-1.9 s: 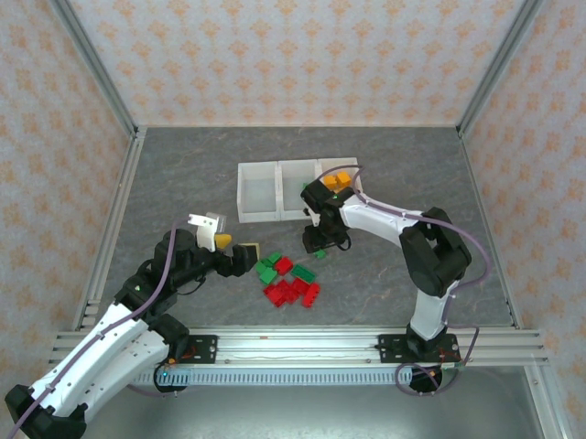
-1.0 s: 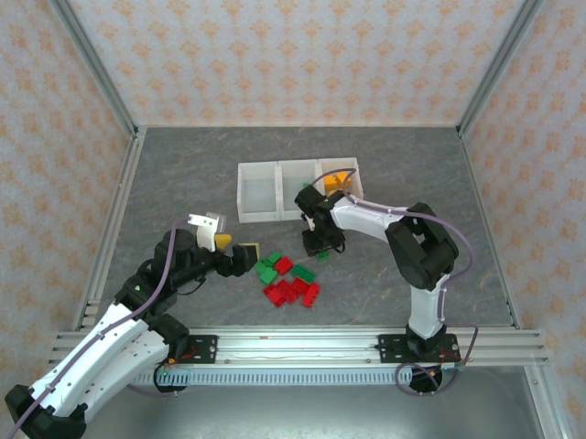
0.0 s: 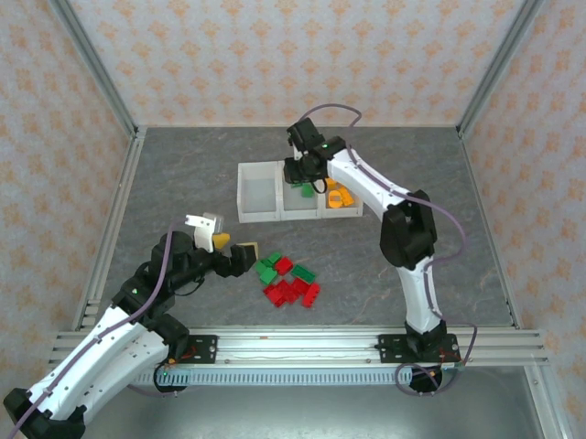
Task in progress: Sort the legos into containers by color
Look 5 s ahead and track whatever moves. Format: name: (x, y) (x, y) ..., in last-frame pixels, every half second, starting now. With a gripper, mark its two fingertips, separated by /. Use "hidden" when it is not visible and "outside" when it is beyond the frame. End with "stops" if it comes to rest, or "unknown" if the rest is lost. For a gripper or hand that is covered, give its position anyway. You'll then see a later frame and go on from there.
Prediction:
dark green lego brick: (303, 273) (303, 273) (303, 273) (303, 273) (303, 273) (307, 273) (318, 272) (320, 273) (320, 273) (320, 273) hidden
robot's left gripper: (229, 236)/(256, 245) (229, 236)/(255, 245) (229, 236)/(255, 245) (228, 235)/(254, 245) (222, 233)/(249, 243) stops
robot's right gripper: (290, 176)/(298, 175) (288, 181)/(304, 180) (287, 176)/(305, 175) (303, 251)/(319, 241) (290, 271)/(306, 261) (292, 273)/(308, 265) (310, 262)/(324, 257) (314, 265)/(334, 264) (319, 261)/(340, 268) (320, 269)/(331, 272) (296, 223)/(305, 224)

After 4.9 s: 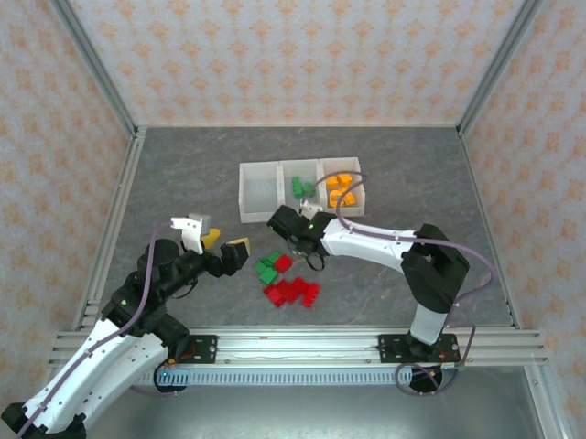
red lego brick: (287, 292) (287, 292) (287, 292) (287, 292) (287, 292) (287, 292) (287, 292) (287, 292) (286, 290) (280, 283) (277, 279)
robot's left gripper: (220, 231)/(247, 240) (220, 231)/(247, 240) (220, 232)/(248, 240) (220, 232)/(248, 240) (221, 232)/(248, 240) (221, 232)/(249, 240) (224, 233)/(252, 239) (227, 235)/(255, 242) (205, 256)/(233, 264) stops
robot's right gripper: (302, 240)/(310, 241) (289, 165)/(297, 164) (283, 183)/(290, 181) (283, 183)/(299, 180) (283, 179)/(310, 176) (319, 142)/(356, 142) (332, 168)/(366, 174) (296, 284)/(328, 294) (298, 296)/(319, 304) (299, 297)/(314, 301) (304, 293)/(311, 294)

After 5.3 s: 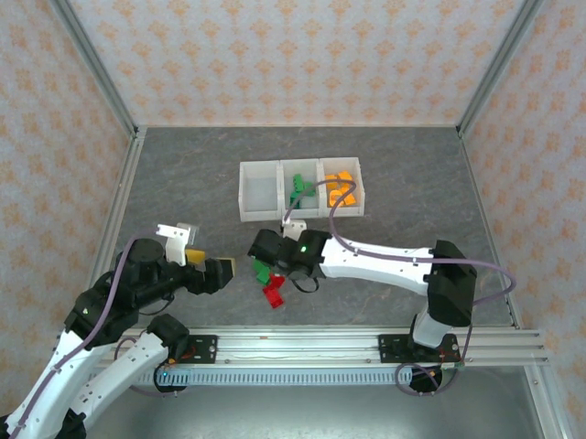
robot's left gripper: (205, 254)/(233, 261) (209, 253)/(237, 258) (217, 252)/(243, 254) (218, 251)/(244, 253) (218, 252)/(245, 254) (218, 251)/(244, 254) (218, 251)/(244, 254) (218, 251)/(244, 253) (217, 250)/(243, 252) (205, 248)/(235, 246) (197, 255)/(226, 251)
robot's right gripper: (283, 260)/(291, 260) (316, 273)/(323, 272) (314, 284)/(332, 279) (322, 274)/(338, 272) (315, 286)/(330, 285) (319, 284)/(334, 283) (328, 284)/(339, 283) (331, 280)/(337, 279) (320, 244)/(325, 244) (268, 174)/(273, 174) (257, 189)/(262, 189)

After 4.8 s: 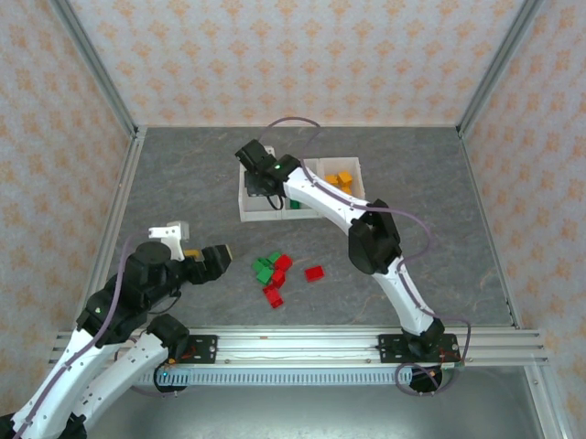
robot's left gripper: (199, 252)/(228, 248) (195, 252)/(225, 248) (194, 250)/(224, 246) (199, 253)/(229, 251) (190, 267)/(219, 267) (183, 273)/(213, 274) (184, 273)/(214, 274) (188, 269)/(217, 270) (189, 266)/(218, 267) (194, 262)/(224, 262) (188, 260)/(219, 259)
robot's right gripper: (257, 185)/(262, 185) (249, 185)/(266, 185) (248, 162)/(278, 161) (275, 238)/(310, 235) (271, 282)/(298, 264) (269, 282)/(284, 265) (273, 279)/(283, 268) (275, 281)/(284, 272) (274, 270)/(280, 263) (250, 177)/(259, 173) (263, 174)/(270, 169)

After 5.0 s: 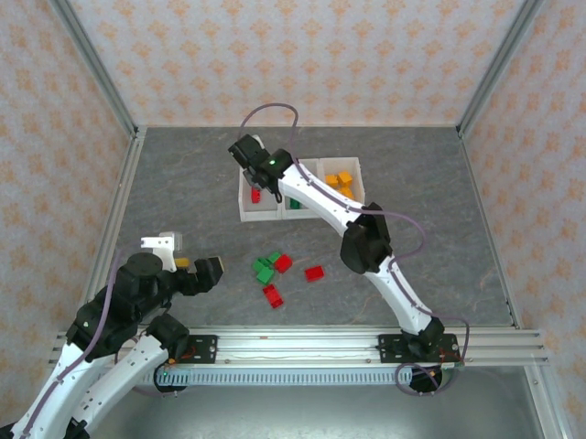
robot's left gripper: (188, 260)/(219, 259) (188, 262)/(217, 260) (189, 264)/(218, 260) (191, 264)/(220, 260) (196, 259)/(224, 255) (200, 257)/(228, 253) (206, 257)/(234, 253) (204, 256)/(232, 253) (205, 256)/(233, 253) (204, 256)/(233, 252) (196, 254)/(224, 248)
robot's right gripper: (263, 174)/(270, 169) (263, 184)/(269, 179) (260, 186)/(271, 178) (260, 187)/(274, 174) (254, 162)/(277, 151) (287, 219)/(321, 215) (293, 277)/(326, 272) (299, 280)/(325, 272) (305, 272)/(318, 267) (265, 201)/(280, 197) (244, 152)/(258, 148)

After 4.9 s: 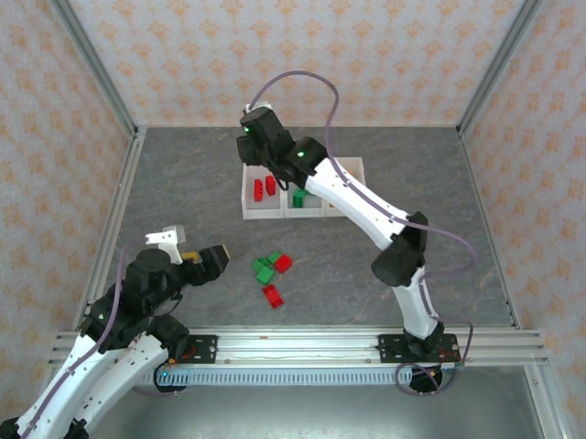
robot's right gripper: (245, 144)/(260, 140) (252, 174)/(265, 169) (256, 197)/(268, 192) (255, 199)/(268, 194) (253, 195)/(271, 188) (255, 196)/(278, 188) (266, 214)/(293, 201) (295, 258)/(318, 240) (290, 260)/(312, 241) (283, 265)/(304, 246) (282, 272)/(300, 255)

